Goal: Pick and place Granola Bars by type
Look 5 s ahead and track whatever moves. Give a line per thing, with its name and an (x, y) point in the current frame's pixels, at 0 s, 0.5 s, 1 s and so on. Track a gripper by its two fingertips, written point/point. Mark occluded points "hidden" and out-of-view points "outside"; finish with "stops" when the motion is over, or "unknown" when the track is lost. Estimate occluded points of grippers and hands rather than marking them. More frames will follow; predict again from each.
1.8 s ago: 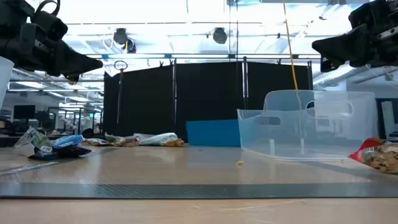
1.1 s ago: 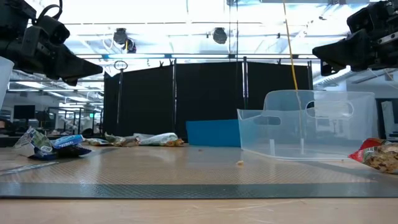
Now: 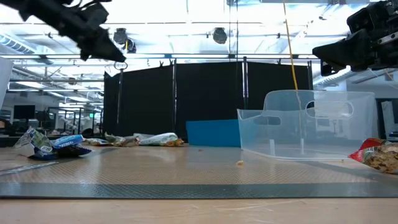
white granola bar: (148, 139) (148, 139) (148, 139) (148, 139) (148, 139) (147, 139) (146, 138) (149, 132) (164, 102) (164, 54) (127, 14)
robot's left gripper: (126, 61)/(127, 60) (139, 84)/(144, 82) (141, 119)/(149, 119) (139, 137)/(148, 139) (139, 136)/(147, 138) (140, 136)/(148, 138) (139, 137)/(145, 138) (144, 137)/(144, 137) (160, 108)/(160, 108) (165, 56)/(165, 56) outside

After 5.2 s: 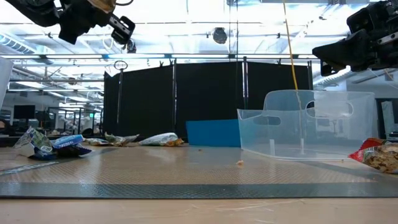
white granola bar: (103, 2) (108, 3) (163, 33) (183, 25) (209, 74) (209, 95) (208, 116) hidden hidden hidden hidden
robot's left gripper: outside outside (156, 44)/(156, 44) (183, 19)/(183, 19) (209, 82)/(209, 82) (207, 113)/(207, 113) (203, 117)/(203, 117) (204, 116)/(206, 115) (214, 100)/(217, 94) (173, 33)/(163, 22) (157, 26)/(149, 18)

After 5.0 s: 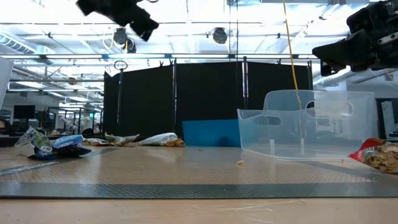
robot's left gripper: (157, 26)/(149, 18) (120, 87)/(122, 83) (90, 117)/(98, 115) (80, 137)/(89, 135) (82, 135)/(91, 135) (82, 141)/(92, 140) (86, 141)/(95, 139) (93, 139)/(102, 137) (94, 146)/(103, 144) (98, 146)/(101, 145) (99, 144)/(99, 144)

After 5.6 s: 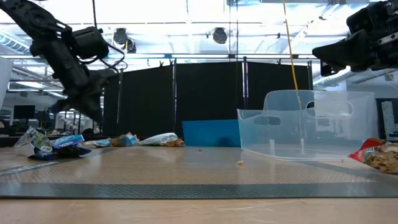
blue and white granola bar: (96, 143) (96, 143) (97, 143) (98, 144) (101, 138) (108, 122) (115, 106) (133, 78) (157, 40) hidden hidden
robot's left gripper: (103, 123)/(103, 123) (111, 121)/(115, 119) (105, 129)/(113, 128) (101, 140)/(107, 140) (99, 144)/(105, 145) (100, 146)/(100, 146) (111, 118)/(111, 118) (131, 78)/(131, 78) (157, 43)/(157, 43) outside (179, 10)/(179, 10)

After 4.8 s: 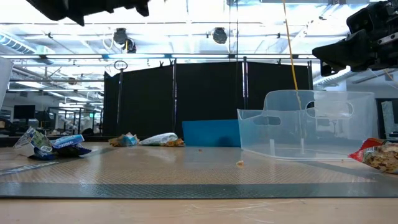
blue and white granola bar: hidden hidden hidden (206, 100) (208, 112) (205, 122) hidden hidden hidden hidden hidden
blue plastic bin: (218, 133) (218, 133) (218, 133) (218, 133) (218, 133) (216, 133) (212, 133) stops
robot's left gripper: outside (183, 34)/(183, 34) (200, 71)/(200, 71) (199, 103)/(199, 103) (207, 115)/(207, 115) (202, 125)/(202, 125) (194, 129)/(194, 129) (191, 131)/(192, 131) (200, 124)/(203, 122) (191, 81)/(192, 79) (133, 104)/(136, 104)

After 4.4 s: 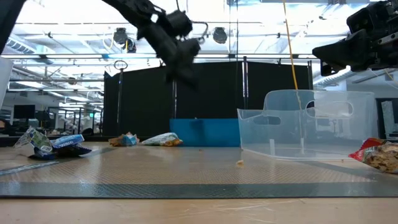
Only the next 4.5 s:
blue and brown granola bar: (124, 140) (124, 140) (124, 140) (124, 140) (124, 140) (124, 140) (124, 140) (125, 138) (127, 132) (129, 125)
robot's left gripper: (198, 88)/(199, 86) (146, 97)/(148, 96) (126, 118)/(131, 117) (122, 119)/(136, 118) (119, 125)/(133, 123) (122, 132)/(135, 128) (120, 141)/(134, 138) (123, 142)/(137, 139) (128, 141)/(131, 140) (132, 136)/(132, 136)

